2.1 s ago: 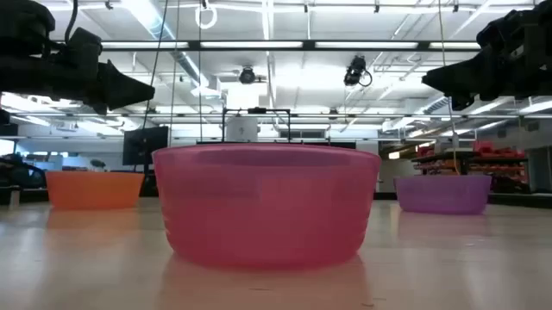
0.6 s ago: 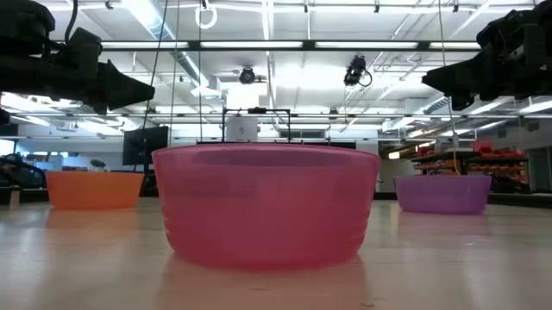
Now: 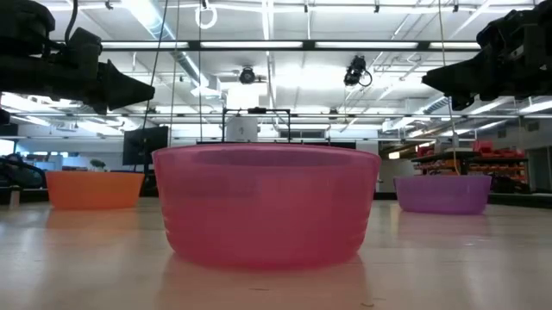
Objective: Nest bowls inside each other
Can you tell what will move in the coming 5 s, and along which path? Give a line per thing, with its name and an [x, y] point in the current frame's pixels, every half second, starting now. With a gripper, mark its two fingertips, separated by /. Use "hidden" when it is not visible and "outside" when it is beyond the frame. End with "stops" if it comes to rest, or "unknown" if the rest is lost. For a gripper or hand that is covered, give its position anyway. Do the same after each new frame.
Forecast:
robot's left gripper: [153, 96]/[154, 92] [153, 96]/[154, 92] [153, 96]/[154, 92] [153, 96]/[154, 92] [153, 96]/[154, 92] [153, 83]/[154, 77] [150, 62]/[151, 54] [151, 52]/[149, 42] [162, 83]/[161, 75] [157, 122]/[158, 116] [157, 124]/[159, 119]
robot's right gripper: [426, 77]/[422, 81] [426, 77]/[422, 81] [426, 77]/[422, 81] [426, 77]/[422, 81] [426, 77]/[422, 81] [426, 76]/[422, 81] [427, 55]/[423, 60] [411, 25]/[408, 32] [388, 71]/[388, 77] [426, 115]/[428, 118] [452, 152]/[454, 153]

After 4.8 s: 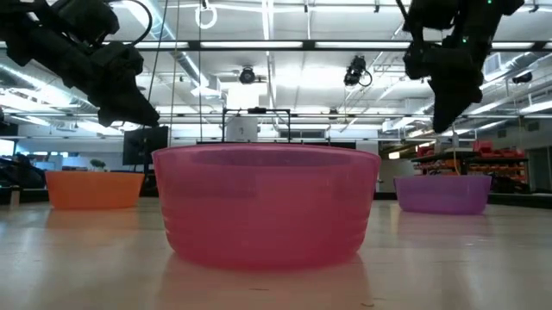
purple bowl: [443, 194] [443, 194] [443, 194] [442, 194] [441, 195] [421, 168] [387, 123] [332, 106] [305, 135] hidden hidden
robot's left gripper: [157, 124]/[159, 119] [156, 127]/[157, 121] [155, 127]/[156, 122] [153, 129]/[155, 124] [153, 129]/[155, 124] [153, 129]/[155, 124] [153, 129]/[155, 125] [154, 129]/[155, 125] [152, 131]/[153, 127] [147, 137]/[148, 133] [142, 142]/[144, 139]
robot's right gripper: [437, 131]/[440, 133] [459, 175]/[461, 176] [457, 195]/[459, 195] [444, 198]/[445, 198] [445, 198]/[445, 198] [445, 197]/[445, 197] [399, 146]/[399, 146] [335, 96]/[335, 96] [308, 140]/[308, 140] [310, 166]/[310, 166] [307, 166]/[308, 167]

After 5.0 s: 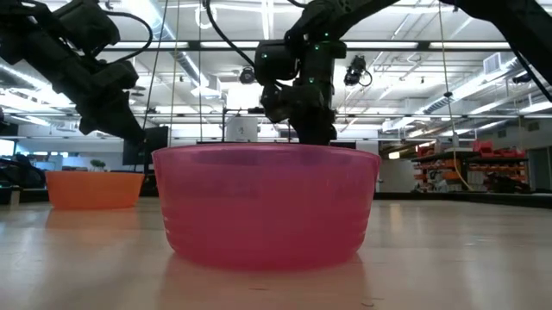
orange bowl: [95, 189] [95, 189] [95, 189] [95, 189] [97, 190] [98, 190] [129, 172] [177, 113] [227, 117] [275, 138] hidden
robot's left gripper: [142, 142]/[144, 139] [137, 152]/[140, 150] [135, 165]/[138, 163] [127, 175]/[130, 173] [116, 179]/[120, 177] [91, 186]/[94, 185] [122, 173]/[122, 173] [173, 117]/[173, 117] [219, 124]/[219, 124] [267, 142]/[267, 142] [280, 170]/[280, 170]
robot's right gripper: [307, 166]/[308, 167] [305, 159]/[307, 161] [306, 145]/[309, 147] [307, 120]/[309, 124] [307, 120]/[309, 123] [306, 120]/[308, 123] [307, 122]/[309, 124] [322, 124]/[323, 127] [355, 117]/[356, 120] [415, 121]/[416, 125] [432, 123]/[431, 127]

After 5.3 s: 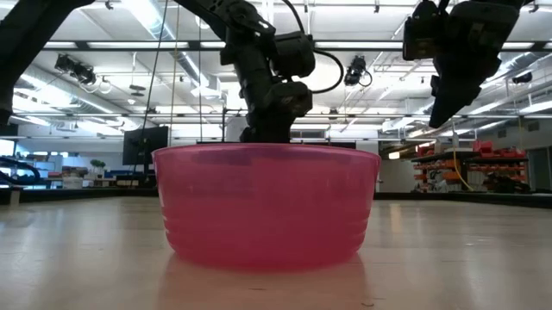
robot's left gripper: [285, 168]/[287, 166] [276, 148]/[281, 142] [226, 112]/[226, 105] [215, 92]/[215, 85] [241, 70]/[247, 58] [244, 69]/[252, 57] stops
robot's right gripper: [434, 123]/[432, 127] [438, 123]/[437, 127] [515, 102]/[512, 111] outside outside outside outside outside outside outside outside

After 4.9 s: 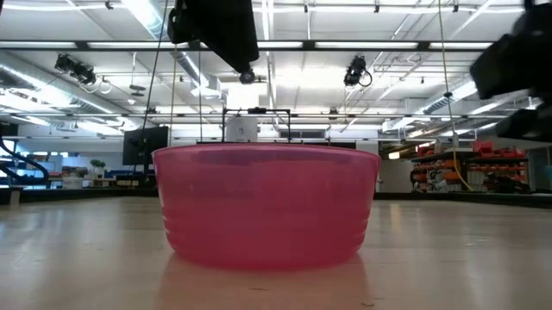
teal bowl: hidden [370, 71] [343, 64] [305, 89] [285, 118] hidden hidden hidden hidden hidden hidden
robot's left gripper: [245, 70]/[252, 60] [217, 73]/[222, 64] [146, 92]/[149, 91] [107, 82]/[107, 81] [76, 36]/[76, 36] [59, 62]/[61, 61] [49, 64]/[51, 62] [48, 64]/[49, 62] [26, 65]/[28, 61] outside/[2, 62] outside
robot's right gripper: outside [411, 123]/[411, 123] [327, 78]/[327, 78] [304, 108]/[304, 108] [289, 149]/[289, 149] [300, 168]/[300, 168] [301, 169]/[302, 170] [307, 170]/[307, 170] [307, 136]/[308, 138] [313, 62]/[312, 65] [376, 10]/[373, 15]

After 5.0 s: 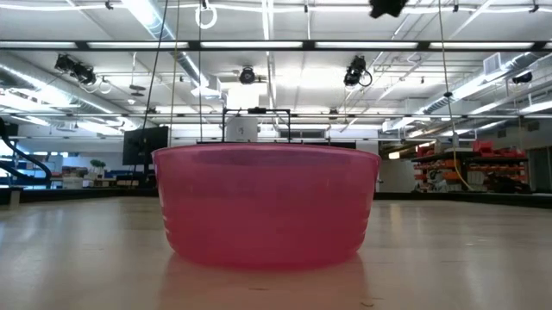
green bowl: hidden hidden hidden hidden hidden hidden hidden [0, 157] [3, 186] [3, 194] [2, 194]
robot's right gripper: [376, 10]/[373, 15] [434, 19]/[429, 25] [440, 7]/[434, 14] [435, 10]/[429, 16] [433, 10]/[428, 16] [432, 8]/[426, 15] stops

